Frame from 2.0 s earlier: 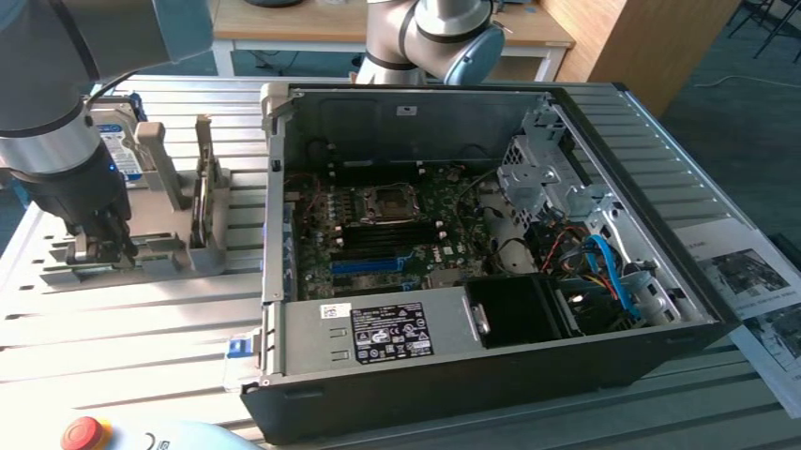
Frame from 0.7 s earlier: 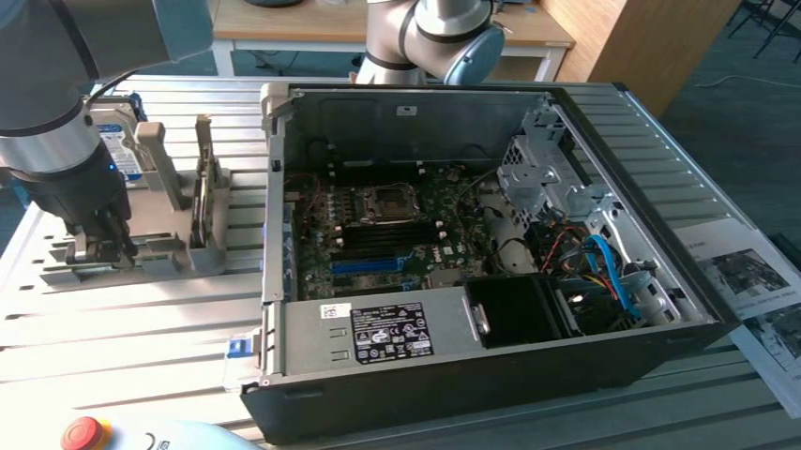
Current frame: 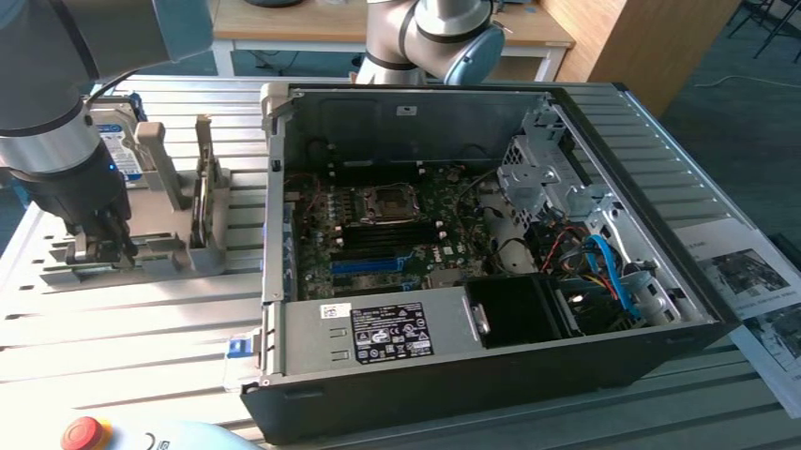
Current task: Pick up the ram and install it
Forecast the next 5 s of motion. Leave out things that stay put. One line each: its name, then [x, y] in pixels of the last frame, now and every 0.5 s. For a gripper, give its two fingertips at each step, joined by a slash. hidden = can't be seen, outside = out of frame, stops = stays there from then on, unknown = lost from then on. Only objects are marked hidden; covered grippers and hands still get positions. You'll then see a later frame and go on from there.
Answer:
green RAM stick: [109, 266] [109, 266] [109, 266] [108, 265] [107, 264] [107, 263] [105, 260] [102, 256] [99, 252] [95, 248] [90, 243]
gripper: [128, 256]/[126, 265] [128, 256]/[126, 265] [127, 259]/[127, 262] [127, 260]/[127, 261] [127, 260]/[127, 261] [126, 258]/[126, 259] [124, 255]/[124, 256] [121, 251]/[121, 252] [118, 247]/[117, 248] [115, 242]/[114, 244] [111, 238]/[111, 239]

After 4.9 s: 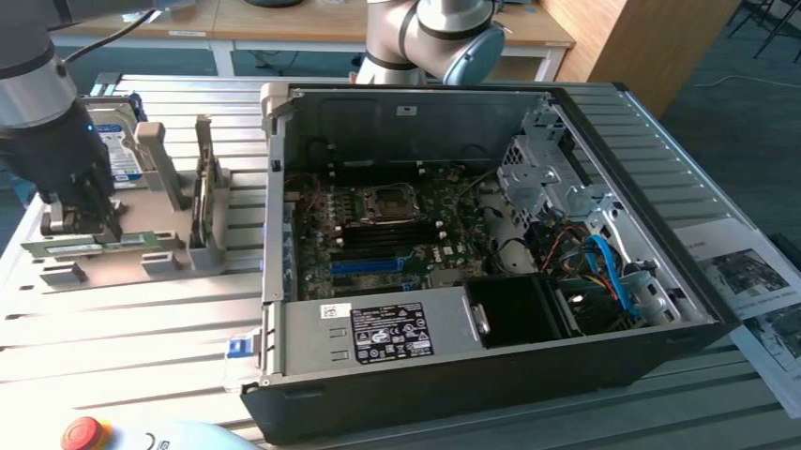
green RAM stick: [91, 244] [87, 239] [80, 233] [75, 228] [69, 220] [62, 211] [55, 201] [48, 193] [41, 185] [35, 178] [29, 171]
gripper: [112, 239]/[112, 240] [108, 234]/[108, 235] [104, 228]/[103, 229] [99, 221]/[98, 222] [93, 214]/[92, 215] [87, 206]/[86, 207] [80, 198]/[80, 199] [74, 190]/[73, 191] [67, 181]/[66, 183] [60, 173]/[59, 174] [54, 166]/[53, 167]

